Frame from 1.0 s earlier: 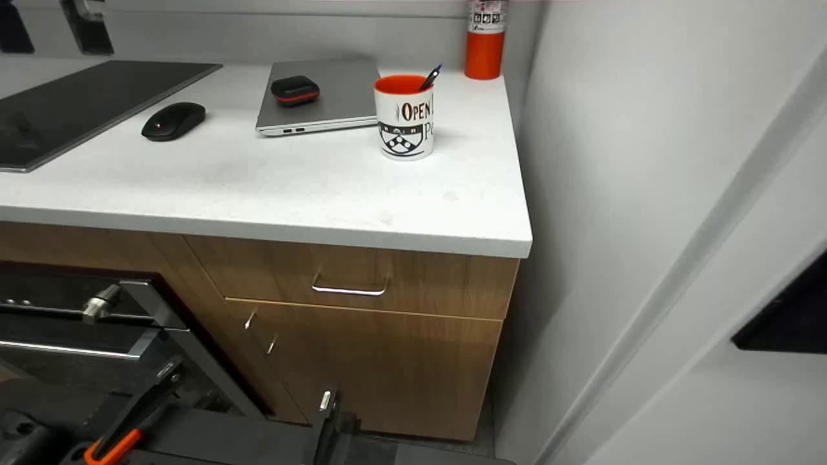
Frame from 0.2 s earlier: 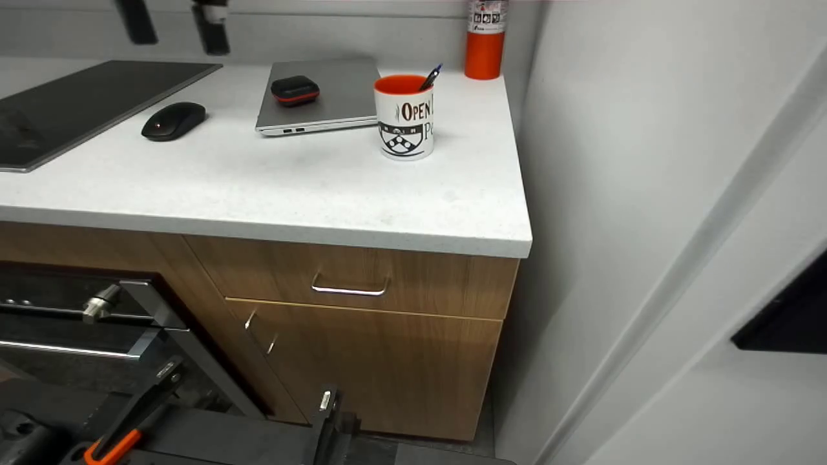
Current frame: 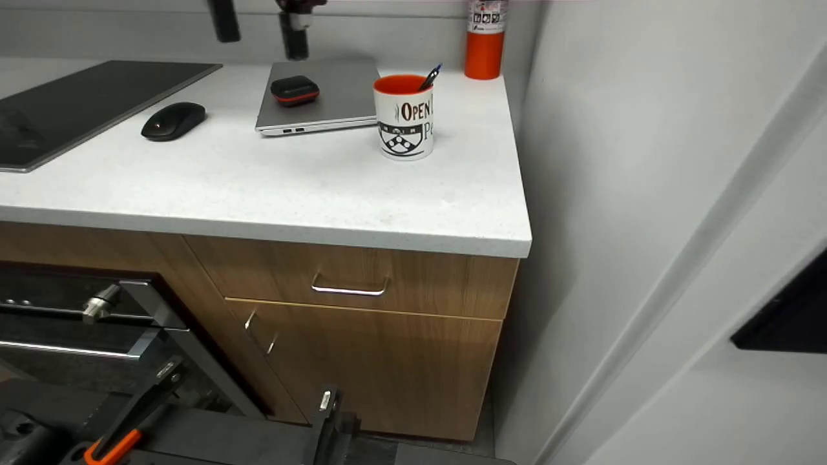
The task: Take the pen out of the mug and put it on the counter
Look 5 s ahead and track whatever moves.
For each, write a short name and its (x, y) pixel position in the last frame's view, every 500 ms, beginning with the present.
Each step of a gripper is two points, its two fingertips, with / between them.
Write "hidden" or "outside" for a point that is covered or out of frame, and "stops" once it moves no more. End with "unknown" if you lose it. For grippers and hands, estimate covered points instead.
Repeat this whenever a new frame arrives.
black pen: (416, 102) (416, 102) (416, 102) (416, 102) (416, 102) (416, 102) (416, 102) (416, 102) (416, 102) (416, 101) (419, 82)
black robot gripper: (229, 40)/(297, 58) (271, 40)/(338, 62) (316, 46)/(377, 71) (362, 52)/(418, 81) (375, 61)/(427, 90) (393, 64)/(439, 96) (408, 54)/(447, 94) (418, 53)/(447, 92) (426, 61)/(444, 89) (436, 70)/(441, 83) (438, 50)/(445, 62)

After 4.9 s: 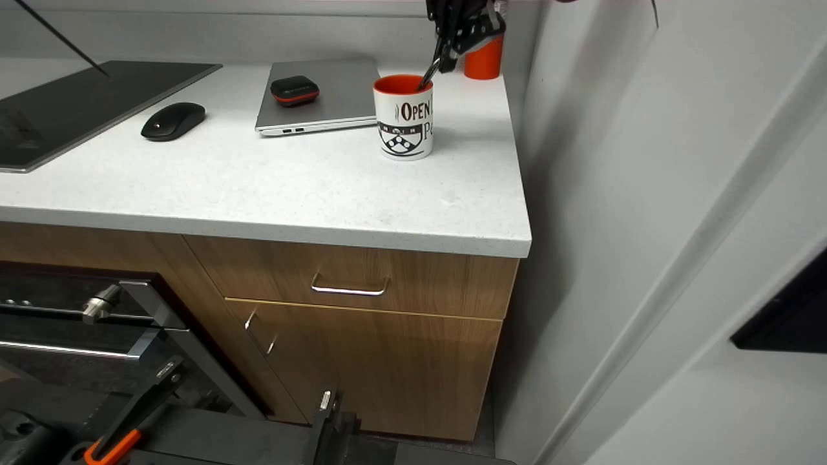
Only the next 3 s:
black pen: (420, 89) (410, 35) (325, 56) (291, 102) (301, 137) (311, 151) (313, 152)
black robot gripper: (439, 57)/(446, 71) (428, 4)/(436, 5) (351, 7)/(364, 16) (316, 59)/(327, 73) (327, 103)/(336, 112) (332, 112)/(355, 123) (317, 99)/(360, 113)

